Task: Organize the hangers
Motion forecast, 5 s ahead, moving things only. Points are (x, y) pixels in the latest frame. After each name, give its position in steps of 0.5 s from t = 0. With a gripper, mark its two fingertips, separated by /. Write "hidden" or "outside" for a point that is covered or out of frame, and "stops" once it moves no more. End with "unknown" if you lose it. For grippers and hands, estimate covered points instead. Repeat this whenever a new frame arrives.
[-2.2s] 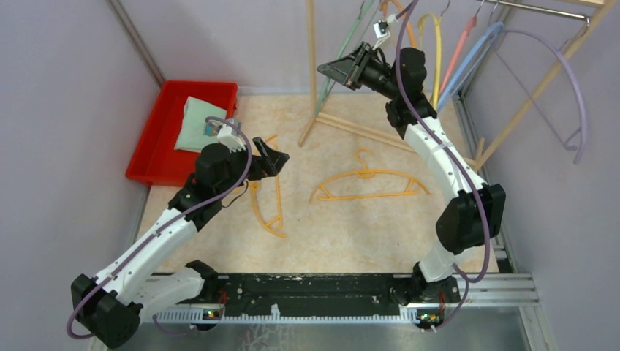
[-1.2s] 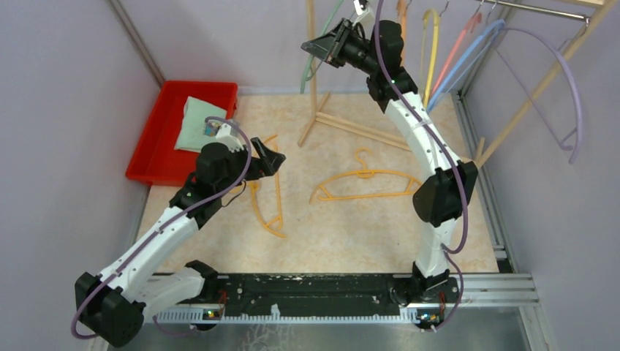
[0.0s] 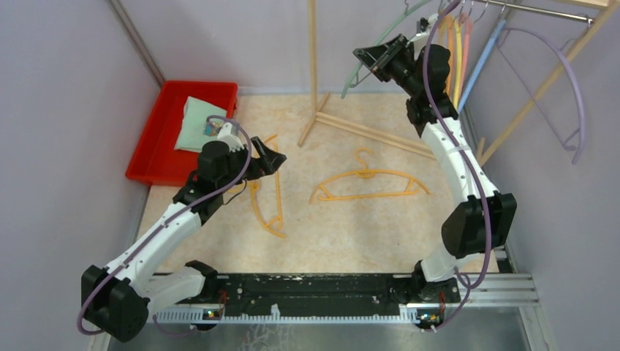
green hanger: (386, 41) (393, 50) (393, 53) (397, 52) (397, 49) (395, 47) (392, 41) (411, 38) (423, 42) (436, 54) (439, 60)
blue hanger: (480, 64) (476, 65) (470, 68) stops
robot's left gripper: (264, 161)/(284, 156) (266, 161)/(285, 156) (271, 166)/(291, 162) (277, 164)/(297, 159) (281, 159)/(301, 155) (274, 156)/(293, 152) (270, 155)/(289, 151) (269, 153)/(287, 148) stops
robot's right gripper: (356, 51)/(357, 52) (359, 57)/(373, 69) (372, 80)/(395, 87) (394, 78)/(421, 78) (391, 40)/(392, 40) (341, 24)/(341, 24) (355, 7)/(355, 7) (392, 8)/(393, 8) (425, 16)/(425, 16) (470, 17)/(471, 18) (493, 34)/(494, 34)

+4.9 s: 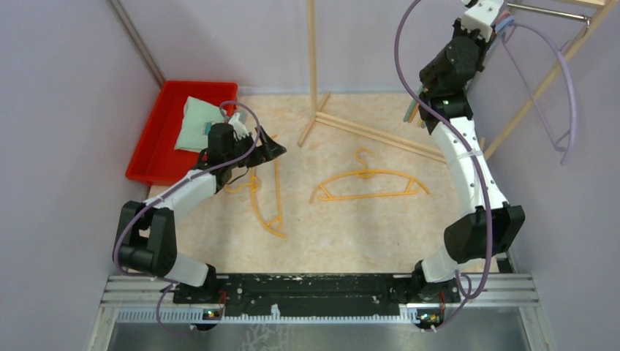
amber plastic hanger: (264, 186) (264, 186) (264, 186) (264, 186) (264, 186) (264, 186) (264, 186) (264, 186) (263, 186) (259, 184) (284, 158)
robot's left gripper: (268, 155)/(285, 149) (266, 155)/(283, 149) (264, 159)/(282, 153) (259, 164)/(279, 157) (232, 147)/(251, 133) (190, 143)/(207, 124) (188, 141)/(204, 122) (191, 142)/(207, 123) (190, 142)/(206, 124) (193, 148)/(209, 130) (194, 147)/(209, 130)
robot's right gripper: (494, 33)/(494, 33) (490, 29)/(491, 29) (408, 25)/(433, 20) (312, 101)/(334, 90) (281, 149)/(299, 135) (262, 188)/(275, 176) (259, 213)/(270, 203) (253, 219)/(263, 210) (258, 217)/(266, 210) (266, 212)/(267, 212) (297, 175)/(297, 175)

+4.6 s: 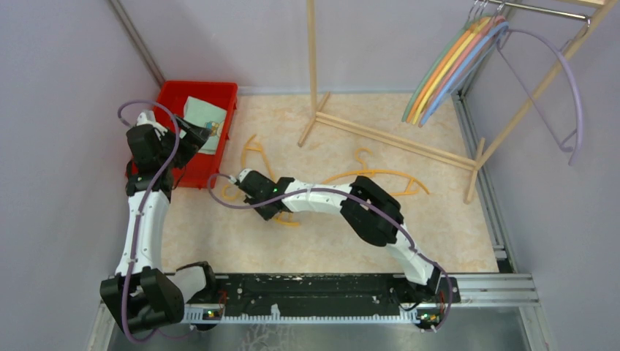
amber plastic hanger: (259, 184) (288, 154) (318, 123) (348, 67) (356, 29) (366, 21) (367, 25) (361, 31) (365, 33) (371, 28) (373, 20)
robot's left gripper: (193, 148)/(209, 130) (194, 147)/(209, 130) (195, 147)/(211, 129) (205, 149)/(219, 133) (208, 148)/(222, 133) (208, 148)/(223, 134) (208, 148)/(222, 134) (209, 150)/(224, 136) (226, 149)/(243, 139) (278, 153)/(295, 154) (322, 160)/(334, 172)
robot's right gripper: (267, 212)/(268, 212) (296, 174)/(296, 173) (305, 165)/(306, 165) (329, 106)/(330, 106) (338, 46)/(339, 46) (348, 39)/(349, 40) (357, 42)/(359, 43) (351, 55)/(379, 67) (336, 126)/(369, 126) (351, 167)/(383, 165) (368, 173)/(400, 172)

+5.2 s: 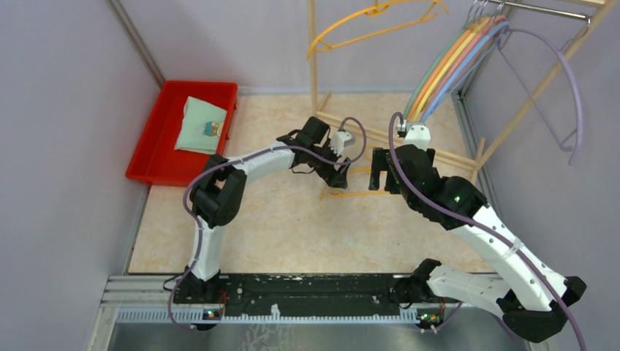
amber plastic hanger: (376, 23) (360, 26) (363, 35) (379, 40) (371, 40) (375, 37) (380, 31) (370, 36) (378, 39) (370, 39) (369, 40)
amber plastic hanger: (376, 178) (376, 178) (374, 178) (345, 169) (307, 135) (292, 118) (288, 115) (290, 107) (298, 103) (302, 95) (310, 82)
robot's left gripper: (334, 172)/(346, 186) (331, 166)/(346, 180) (340, 179)/(340, 179) (311, 181)/(311, 181) (271, 148)/(271, 148) (249, 138)/(249, 138) (248, 139)/(248, 139) (250, 131)/(250, 131) (259, 129)/(259, 129) (268, 127)/(268, 127) (257, 121)/(273, 125)
robot's right gripper: (374, 172)/(407, 172) (377, 171)/(410, 171) (377, 170)/(411, 171) (374, 175)/(407, 174) (343, 182)/(370, 176) (301, 156)/(326, 154) (271, 107)/(295, 109) (262, 111)/(283, 116) (255, 114)/(272, 120) (258, 113)/(259, 114) (266, 108)/(267, 108)

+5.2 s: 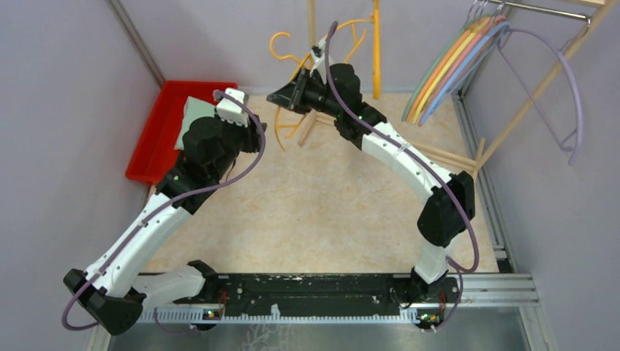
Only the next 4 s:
amber plastic hanger: (376, 41) (394, 40) (399, 36) (400, 40) (404, 42) (417, 45) (422, 45) (414, 46) (417, 47)
amber plastic hanger: (315, 74) (306, 53) (304, 42) (330, 29) (343, 24) (356, 22) (360, 19) (336, 23) (332, 27)
robot's left gripper: (248, 119)/(266, 124) (243, 124)/(261, 128) (243, 124)/(261, 128) (245, 124)/(263, 129) (247, 125)/(264, 129) (246, 125)/(264, 129) (243, 125)/(263, 130) (241, 126)/(272, 134) (253, 134)/(282, 140)
robot's right gripper: (269, 97)/(270, 97) (259, 86)/(259, 87) (255, 73)/(256, 73) (297, 44)/(297, 44) (306, 33)/(306, 33) (315, 23)/(316, 23) (320, 21)/(322, 24) (319, 37)/(339, 50) (328, 103)/(356, 103)

